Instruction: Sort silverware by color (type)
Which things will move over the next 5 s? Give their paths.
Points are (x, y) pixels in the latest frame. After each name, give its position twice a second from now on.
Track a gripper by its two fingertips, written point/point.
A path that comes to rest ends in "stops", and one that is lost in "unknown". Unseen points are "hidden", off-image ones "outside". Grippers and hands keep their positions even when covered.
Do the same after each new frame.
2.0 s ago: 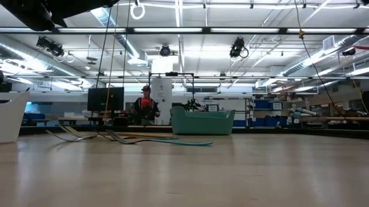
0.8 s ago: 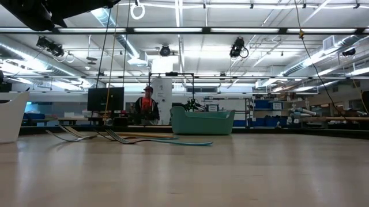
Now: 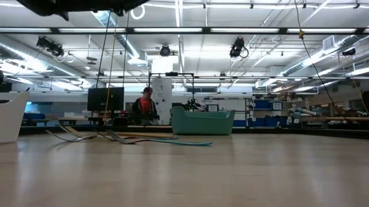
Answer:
robot's left gripper: outside outside (153, 2)/outside (152, 19)/(151, 16) (146, 40)/(144, 37) (144, 44)/(142, 40) (129, 55)/(125, 49) (106, 61)/(98, 54) (100, 57)/(91, 50) (93, 69)/(84, 64) (106, 68)/(101, 66)
robot's right gripper: outside outside outside outside outside (351, 80)/(352, 84) (312, 92)/(312, 94) (265, 97)/(265, 98) (197, 84)/(199, 87) (174, 81)/(177, 84) (163, 86)/(166, 88)

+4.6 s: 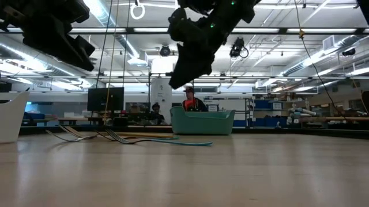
orange-handled fork: (118, 135) (118, 135) (118, 135) (118, 135) (118, 135) (118, 135) (118, 135) (119, 135) (136, 120) (158, 105) (176, 88)
robot's left gripper: (92, 69)/(82, 64) (110, 70)/(106, 68) (120, 93)/(119, 91) (124, 112)/(124, 110) (127, 130)/(127, 131) (125, 136)/(126, 137) (126, 136)/(126, 136) (125, 135)/(125, 136) (144, 120)/(145, 120) (167, 103)/(167, 103) (182, 85)/(182, 85)
robot's right gripper: (170, 84)/(173, 87) (159, 83)/(162, 85) (153, 85)/(157, 87) (161, 92)/(163, 93) (172, 106)/(174, 106) (170, 104)/(173, 104) (170, 105)/(173, 104) (172, 107)/(174, 107) (178, 109)/(180, 111) (199, 118)/(202, 118) (209, 111)/(212, 110)

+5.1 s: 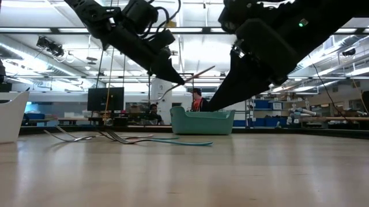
orange-handled fork: (179, 85) (188, 65) (194, 63) (200, 80) (202, 93) (201, 102) (200, 103) (201, 103) (201, 104) (201, 105) (203, 107)
robot's left gripper: (183, 83)/(184, 83) (192, 61)/(192, 61) (197, 57)/(197, 58) (203, 79)/(203, 79) (203, 96)/(204, 96) (198, 104)/(198, 105) (196, 104)/(197, 104) (203, 102)/(203, 102) (204, 104)/(204, 105) (198, 106)/(197, 107) (198, 97)/(198, 98)
robot's right gripper: (210, 108)/(213, 107) (214, 97)/(218, 98) (221, 91)/(224, 92) (221, 91)/(224, 92) (224, 91)/(227, 92) (223, 91)/(226, 92) (223, 91)/(226, 92) (221, 87)/(224, 90) stops

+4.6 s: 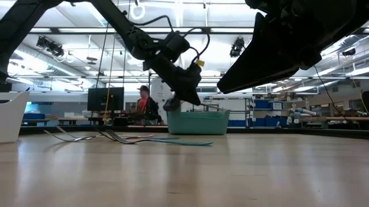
orange-handled fork: (201, 105) (203, 108) (205, 110) (207, 107) (208, 109) (208, 113) (207, 116) stops
robot's left gripper: (199, 102)/(199, 103) (197, 100)/(197, 101) (200, 107)/(200, 108) (205, 102)/(205, 103) (205, 109)/(204, 110) (205, 110)/(205, 112) (205, 110)/(203, 116) (194, 93)/(192, 97) (181, 87)/(180, 90) (164, 97)/(164, 98) (155, 101)/(154, 101)
robot's right gripper: (221, 87)/(224, 90) (221, 87)/(224, 90) (218, 86)/(221, 88) (218, 86)/(221, 88) (217, 83)/(220, 86) (217, 83)/(220, 86) (217, 83)/(220, 86) (230, 72)/(232, 75) (250, 73)/(250, 72) (227, 96)/(227, 94) (207, 95)/(206, 95)

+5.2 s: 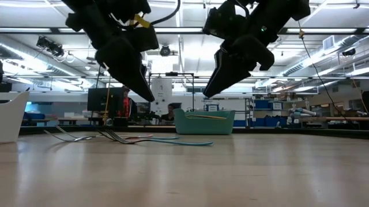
blue-handled fork: (157, 141) (157, 141) (157, 141) (157, 141) (155, 141) (136, 129) (98, 101) (61, 72) (19, 75) (13, 75) (6, 84)
robot's left gripper: (153, 100)/(151, 99) (140, 108)/(139, 106) (147, 116)/(146, 114) (153, 137)/(149, 139) (149, 146)/(148, 146) (146, 130)/(146, 130) (118, 79)/(118, 79) (70, 70)/(70, 70) outside outside outside
robot's right gripper: (206, 95)/(205, 94) (200, 90)/(200, 90) (206, 92)/(205, 91) (210, 92)/(210, 91) (210, 91)/(210, 91) (204, 90)/(203, 88) (197, 89)/(198, 88) (189, 83)/(190, 81) (183, 82)/(184, 81) stops

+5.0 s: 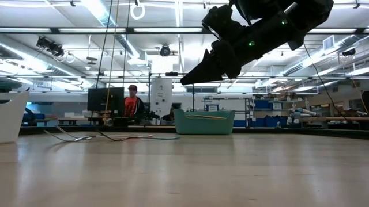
blue-handled fork: (6, 84) hidden hidden (9, 99) stops

